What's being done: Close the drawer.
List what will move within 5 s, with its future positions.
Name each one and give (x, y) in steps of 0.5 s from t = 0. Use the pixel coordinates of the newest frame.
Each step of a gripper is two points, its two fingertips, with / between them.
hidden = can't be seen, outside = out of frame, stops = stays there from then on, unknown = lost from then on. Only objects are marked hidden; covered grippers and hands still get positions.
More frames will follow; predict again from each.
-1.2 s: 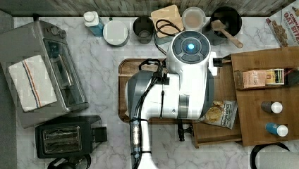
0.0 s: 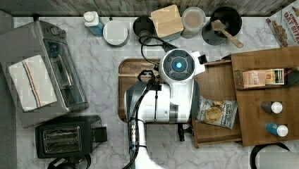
wooden drawer with black handle: (214, 103) (214, 103) (214, 103) (214, 103) (214, 103) (214, 103) (215, 103) (222, 102) (235, 100) (251, 98) (258, 97)
bag of potato chips: (216, 113) (216, 113) (216, 113) (216, 113) (216, 113) (216, 113) (217, 112) (224, 111) (229, 111) hidden hidden
robot gripper: (174, 80)/(176, 86) (167, 86)/(169, 91) (160, 92)/(163, 96) (154, 97)/(158, 100) (153, 99)/(157, 102) (158, 101)/(162, 104) (168, 104)/(172, 106) (179, 105)/(184, 107) (194, 103)/(199, 106) (212, 100)/(216, 103) (218, 97)/(222, 100)

